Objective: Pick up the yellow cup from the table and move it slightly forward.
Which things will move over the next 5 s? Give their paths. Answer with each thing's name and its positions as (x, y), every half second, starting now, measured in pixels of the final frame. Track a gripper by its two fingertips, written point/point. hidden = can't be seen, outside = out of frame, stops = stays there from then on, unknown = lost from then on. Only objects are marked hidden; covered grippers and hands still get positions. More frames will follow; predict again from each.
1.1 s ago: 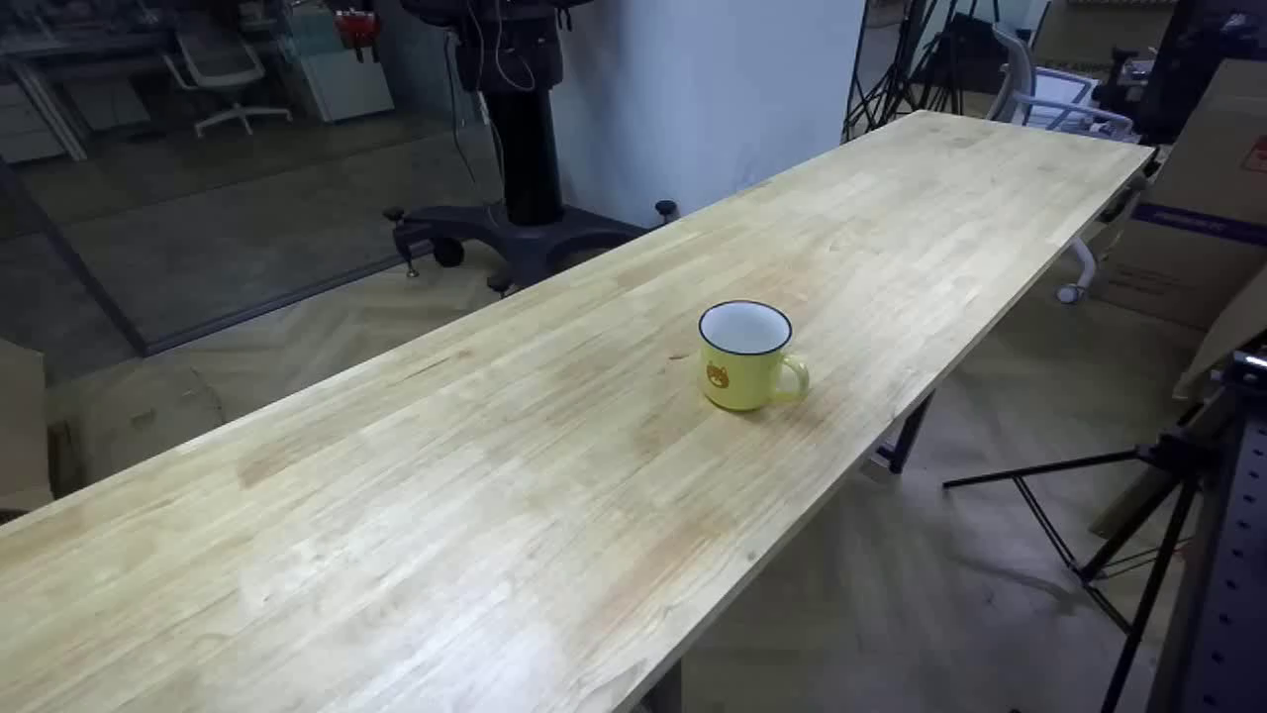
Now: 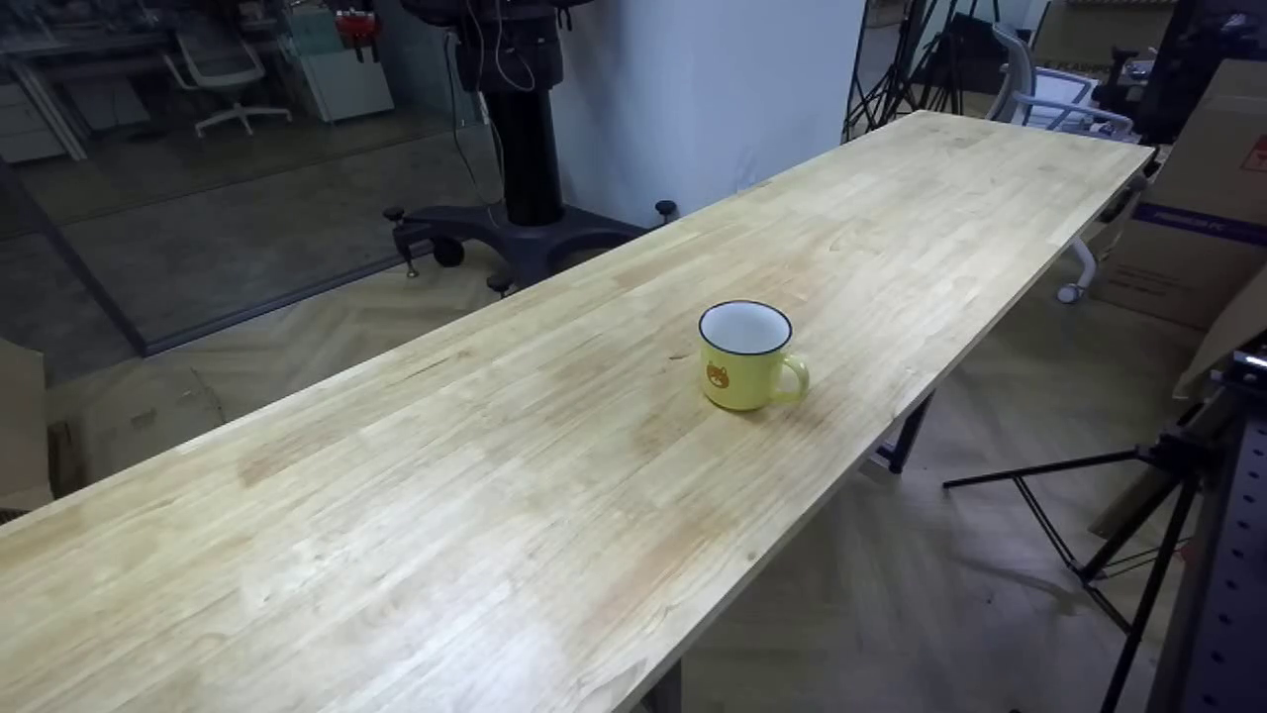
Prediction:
black robot gripper: outside outside (752, 162)/(833, 131) (719, 212)/(794, 179) (700, 249)/(772, 215) (697, 276)/(765, 240) (696, 328)/(759, 290) (692, 363)/(751, 327) (701, 376)/(734, 355) (712, 369)/(729, 357) (714, 360)/(722, 354)

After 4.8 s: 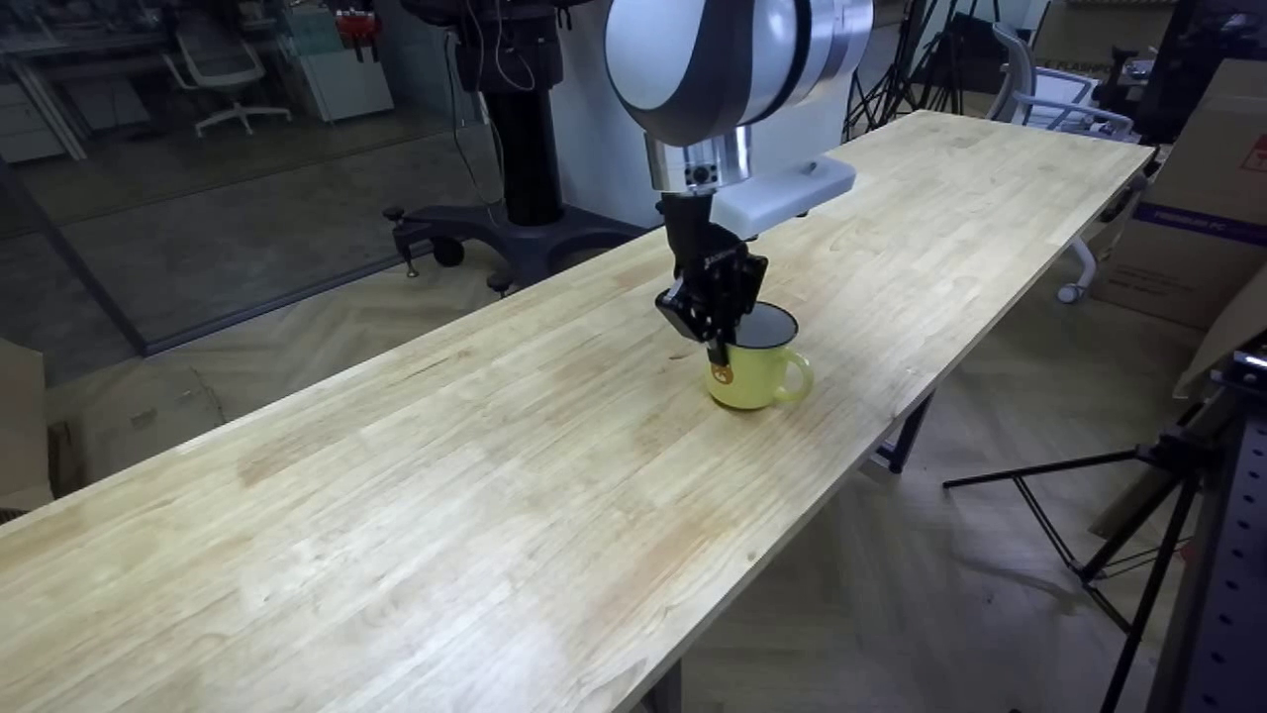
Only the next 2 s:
yellow cup: (752, 356) (741, 346) (730, 336) (712, 325) (693, 313)
black robot gripper: (719, 364)/(726, 358) (707, 354)/(715, 348) (696, 344)/(704, 338) (671, 334)/(686, 324) (643, 325)/(667, 309)

